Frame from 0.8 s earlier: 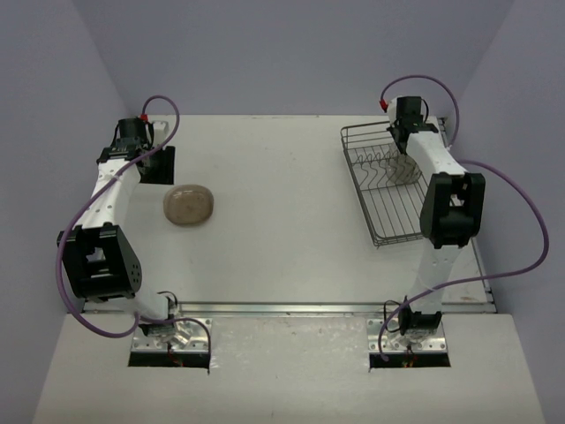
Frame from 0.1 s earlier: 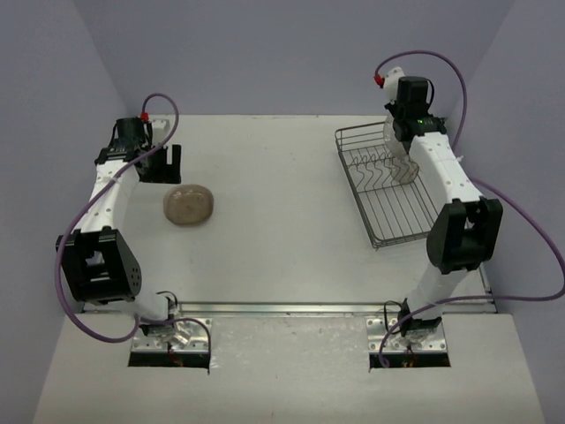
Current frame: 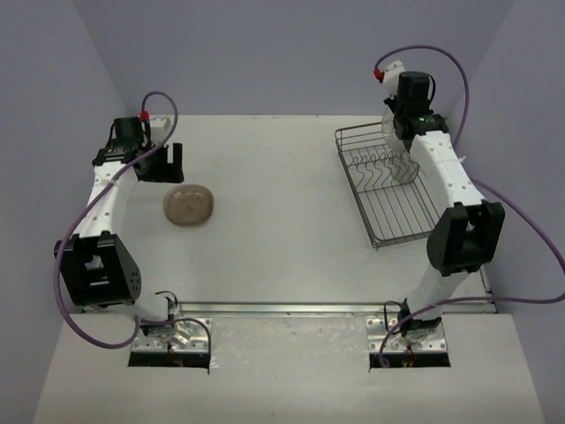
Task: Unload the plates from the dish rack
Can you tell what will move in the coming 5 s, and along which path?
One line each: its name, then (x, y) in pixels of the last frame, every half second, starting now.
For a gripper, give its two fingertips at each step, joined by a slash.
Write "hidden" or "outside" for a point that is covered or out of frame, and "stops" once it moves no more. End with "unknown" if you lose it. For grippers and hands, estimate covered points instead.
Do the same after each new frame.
clear glass plate: (394, 132) (321, 170) (277, 195) (252, 185) (200, 196) (189, 204) stops
clear glass plate: (406, 161) (406, 161) (406, 161) (406, 161) (406, 161) (406, 161) (406, 161) (406, 161) (406, 161) (408, 159) (413, 141)
robot's left gripper: (160, 176)/(184, 179) (220, 149)/(238, 161) (260, 186)/(266, 191) (245, 187)/(245, 187) (178, 198)/(178, 198) (169, 206)/(177, 204) (154, 185)/(171, 183) (178, 160)/(198, 168) (180, 166)/(200, 174) (179, 166)/(200, 173) (178, 166)/(208, 175)
robot's right gripper: (418, 109)/(418, 109) (344, 137)/(344, 137) (293, 178)/(293, 178) (286, 184)/(307, 169) (300, 189)/(325, 172) (302, 190)/(327, 172) (311, 183)/(337, 167) (394, 149)/(416, 144) (420, 153)/(435, 152) (421, 153)/(423, 153) (436, 139)/(436, 139)

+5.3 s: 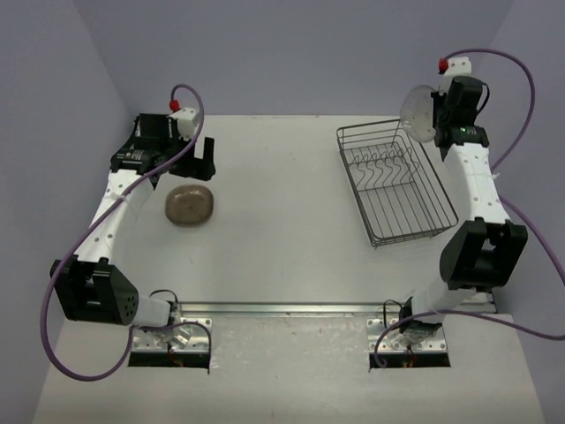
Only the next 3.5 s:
clear glass plate: (420, 113) (313, 173) (286, 196) (275, 195) (242, 191) (195, 182) (192, 192) (188, 203)
robot's left gripper: (187, 163)/(215, 172) (220, 166)/(238, 174) (251, 190)/(263, 199) (254, 195)/(258, 198) (227, 191)/(227, 191) (169, 192)/(169, 192) (166, 203)/(166, 203) (159, 205)/(176, 200)
robot's right gripper: (447, 111)/(447, 111) (341, 155)/(341, 155) (307, 186)/(307, 186) (301, 185)/(301, 185) (292, 186)/(317, 174) (317, 176)/(345, 164) (323, 181)/(351, 170) (330, 179)/(358, 170)

